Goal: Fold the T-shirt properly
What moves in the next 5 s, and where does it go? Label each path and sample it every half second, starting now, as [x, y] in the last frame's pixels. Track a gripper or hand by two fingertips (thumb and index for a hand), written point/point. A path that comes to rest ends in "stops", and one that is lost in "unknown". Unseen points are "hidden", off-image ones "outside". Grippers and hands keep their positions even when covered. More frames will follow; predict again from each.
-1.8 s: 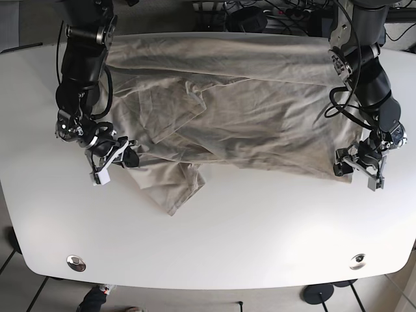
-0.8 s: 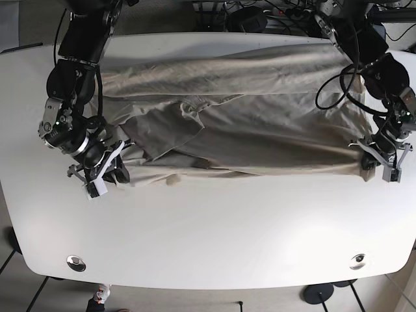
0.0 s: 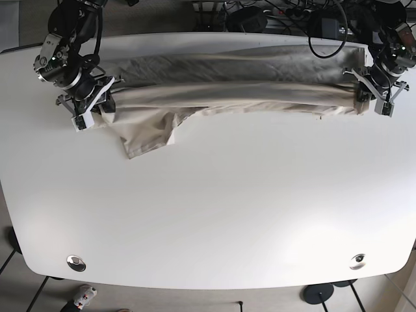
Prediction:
beige T-shirt: [224, 90] [223, 89] [226, 88] [229, 88] [227, 85] [226, 84] [225, 91] [221, 114] [219, 120] [217, 121] [201, 123]
robot's left gripper: [364, 105]/[363, 104] [358, 119]/[337, 111] [348, 83]/[335, 80] [350, 86]/[338, 84] [352, 86]/[341, 83] [365, 99]/[352, 96] [355, 92]/[343, 91] [349, 123]/[338, 122] [378, 111]/[359, 115] [350, 115]/[342, 116] [283, 134]/[280, 133]
robot's right gripper: [111, 112]/[106, 113] [127, 138]/[96, 145] [146, 146]/[122, 148] [136, 146]/[134, 147] [100, 98]/[99, 98] [105, 100]/[78, 100] [143, 88]/[138, 89] [124, 128]/[119, 129] stops

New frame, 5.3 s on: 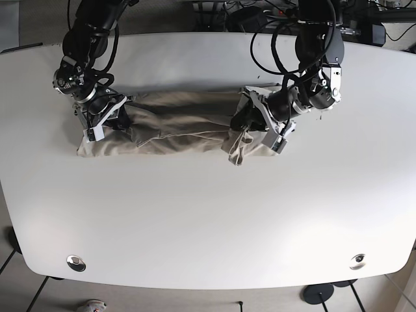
beige T-shirt: [181, 123] [181, 123] [181, 122] [181, 122] [181, 123] [182, 123] [177, 129] [190, 133] [205, 135] [212, 133] [215, 134]
robot's left gripper: [240, 134]/[238, 133] [221, 142]/[205, 135] [235, 176]/[215, 166] [274, 128]/[271, 126] [279, 124]/[276, 123] [281, 123]/[278, 122] [270, 127]/[267, 126] [250, 139]/[247, 138] [247, 137]/[244, 136] [254, 141]/[251, 139] [347, 148]/[343, 147]
robot's right gripper: [124, 127]/[119, 127] [124, 127]/[119, 127] [121, 139]/[115, 140] [69, 139]/[47, 127] [105, 130]/[85, 120] [105, 127]/[102, 127] [115, 150]/[111, 151] [152, 152]/[149, 154] [224, 145]/[221, 148] [246, 122]/[219, 150] [247, 114]/[227, 135]

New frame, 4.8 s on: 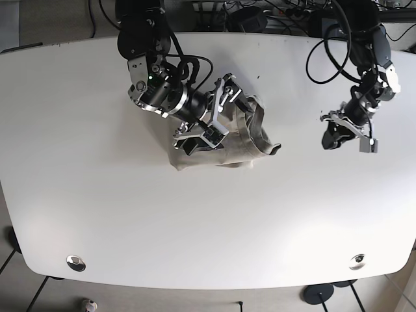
beige T-shirt: [216, 133] [213, 135] [211, 137] [209, 139] [210, 138] [210, 139] [211, 140] [215, 147] [218, 154] [220, 157] [229, 162]
robot's left gripper: [333, 153]/[330, 153] [306, 138]/[302, 136] [294, 146]/[290, 144] [260, 198]/[256, 197] [251, 209]/[247, 207] [240, 156]/[237, 153] [254, 140]/[251, 138] [260, 135]/[257, 132] [267, 183]/[264, 181] [268, 207]/[265, 205] [261, 196]/[239, 193]
robot's right gripper: [249, 116]/[220, 146] [255, 129]/[246, 140] [224, 166]/[213, 174] [200, 128]/[188, 136] [195, 124]/[183, 132] [192, 154]/[185, 158] [166, 160]/[162, 162] [167, 175]/[163, 177] [163, 143]/[160, 145] [175, 123]/[172, 125] [203, 122]/[200, 125]

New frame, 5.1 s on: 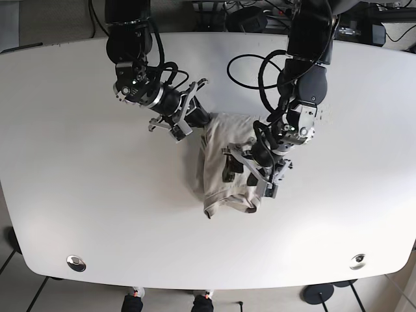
beige T-shirt: [231, 162] [243, 174] [337, 139] [412, 111] [412, 111] [412, 111] [412, 111] [394, 145] [319, 283] hidden hidden
black printed T-shirt: hidden hidden hidden hidden hidden hidden hidden hidden hidden [130, 253] [204, 122]
human hand: outside outside outside outside outside outside [354, 253]/[352, 248] [393, 176]/[398, 166] [311, 304]/[327, 298] outside outside
robot's left gripper: [253, 191]/[231, 187] [268, 175]/[250, 167] [412, 131]/[397, 126] [407, 146]/[391, 139] [299, 168]/[277, 159] [265, 95]/[240, 88] [274, 4]/outside outside outside outside outside
robot's right gripper: [204, 124]/[201, 126] [181, 134]/[177, 137] [180, 140]/[176, 142] [178, 138]/[175, 140] [140, 143]/[136, 144] [115, 82]/[111, 82] [113, 9]/[109, 10] outside outside outside outside

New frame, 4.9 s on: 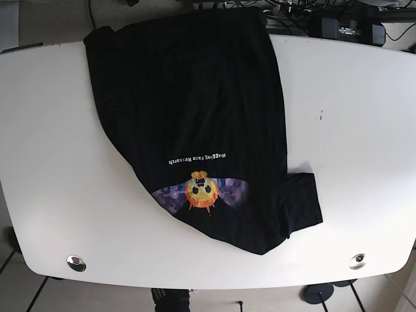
black printed T-shirt: [203, 121] [205, 126] [205, 126] [205, 126] [202, 126] [245, 152] [289, 179] [278, 242] [264, 237] [251, 231] [246, 229]
robot's left gripper: outside [314, 4]/[291, 1] [329, 75]/[299, 76] [292, 95]/[266, 96] [243, 99]/[236, 99] [326, 131]/[325, 130] [316, 257]/[315, 256] outside outside outside outside
robot's right gripper: outside outside [101, 53]/[99, 53] [102, 77]/[100, 77] [102, 80]/[101, 80] [105, 110]/[103, 111] [110, 118]/[108, 118] [119, 118]/[118, 118] [165, 127]/[139, 136] [210, 148]/[186, 158] [221, 154]/[200, 161]

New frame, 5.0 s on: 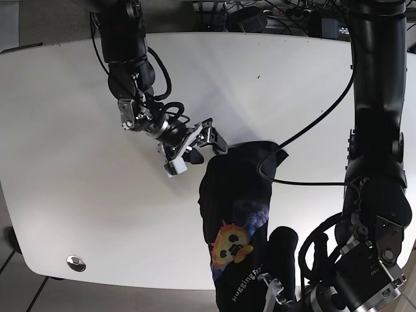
black printed T-shirt: [246, 229] [244, 229] [233, 239] [237, 274] [230, 187] [231, 135] [235, 122] stops
robot's left gripper: outside outside outside outside [317, 180]/[316, 180] [308, 93]/[308, 92] [310, 94]/[295, 80] [373, 103]/[360, 98] [399, 74]/[388, 75] [394, 67]/[384, 68] [388, 81]/[368, 84]
robot's right gripper: [221, 154]/[200, 161] [223, 166]/[208, 170] [159, 191]/[158, 192] [89, 276]/[87, 276] [91, 155]/[90, 155] [99, 87]/[97, 88] [113, 80]/[87, 89] [123, 133]/[94, 144] [164, 151]/[141, 159] [172, 153]/[163, 156] [165, 156]/[164, 156]

